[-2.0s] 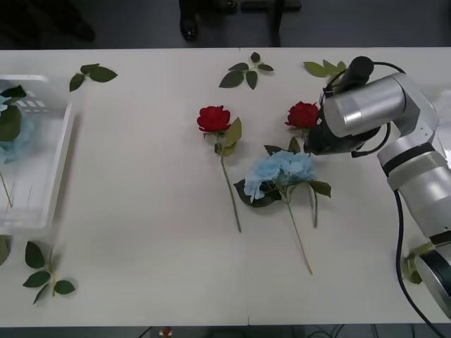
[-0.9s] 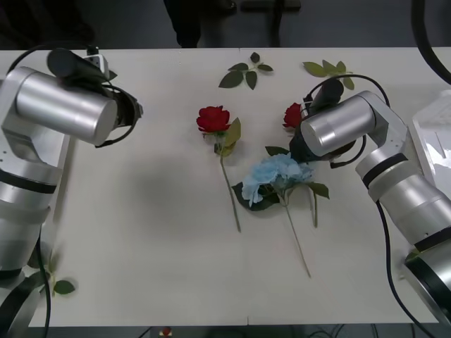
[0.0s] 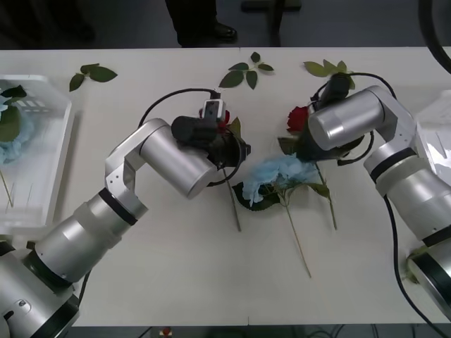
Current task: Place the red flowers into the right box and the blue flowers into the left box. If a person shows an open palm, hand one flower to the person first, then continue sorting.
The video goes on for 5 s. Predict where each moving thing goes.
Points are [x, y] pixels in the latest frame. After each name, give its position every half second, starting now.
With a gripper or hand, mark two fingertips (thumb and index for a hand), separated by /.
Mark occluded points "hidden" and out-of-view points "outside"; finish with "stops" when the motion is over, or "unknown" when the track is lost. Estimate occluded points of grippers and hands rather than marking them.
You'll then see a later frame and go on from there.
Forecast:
red rose: [311, 160] [390, 128] hidden hidden hidden hidden hidden hidden hidden hidden hidden
red rose: [221, 161] [221, 161] [214, 160] [211, 159] [176, 150] [141, 118] [205, 89] [268, 60] [266, 66] stops
robot's left gripper: [247, 148]/[212, 147] [236, 151]/[202, 149] [219, 142]/[206, 141] [213, 140]/[213, 140] [179, 131]/[179, 131] [152, 99]/[152, 99] [200, 17]/[200, 17] outside [267, 15]/[266, 15] stops
robot's right gripper: [314, 153]/[315, 153] [393, 121]/[393, 121] outside outside outside outside [424, 135]/[443, 127] [379, 142]/[379, 115] [324, 145]/[323, 117] [278, 148]/[283, 129] [261, 134]/[262, 132]

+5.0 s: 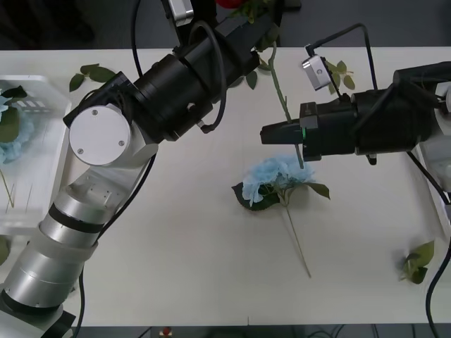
red rose: [266, 66] [265, 68] [345, 64] [425, 60] hidden hidden hidden hidden hidden hidden hidden
human hand: outside outside outside outside outside outside outside outside outside [259, 2]/[239, 24] [258, 59]/[236, 83]
robot's left gripper: [267, 15]/[266, 15] [272, 9]/[259, 18] [222, 75]/[206, 75] [131, 103]/[119, 95] [129, 105]/[117, 93] [130, 107]/[116, 92] [130, 107]/[116, 92] [130, 106]/[116, 91] [131, 105]/[117, 91] stops
robot's right gripper: [261, 134]/[262, 132] [259, 132]/[259, 132] [293, 125]/[293, 125] [441, 123]/[441, 123] outside outside outside outside [341, 201]/[374, 188] [293, 227]/[327, 214] [275, 228]/[308, 214]

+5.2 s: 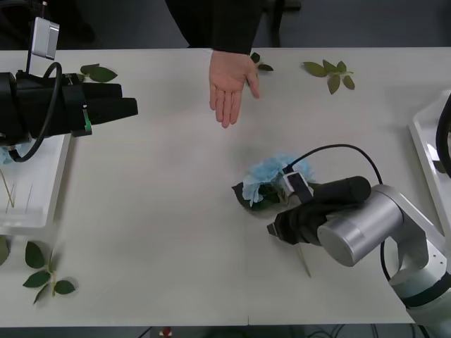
blue hydrangea: [281, 201] [281, 201] [283, 195] [296, 157] [294, 70] [300, 8] [304, 6] [316, 4] hidden hidden hidden
human hand: [257, 96]/[233, 123] [260, 100]/[236, 126] [261, 101]/[237, 126] [253, 98]/[239, 123] [259, 109]/[251, 124] [276, 88]/[307, 82] [304, 79]/[312, 75] [306, 80]/[314, 76] outside outside outside
robot's right gripper: [271, 227]/[304, 215] [284, 224]/[301, 218] [289, 222]/[290, 222] [305, 186]/[305, 186] [299, 116]/[299, 116] [303, 31]/[304, 31] [303, 27]/[303, 27] [291, 34]/[315, 20] [279, 41]/[326, 13] [283, 42]/[329, 15] [329, 87]/[366, 48]

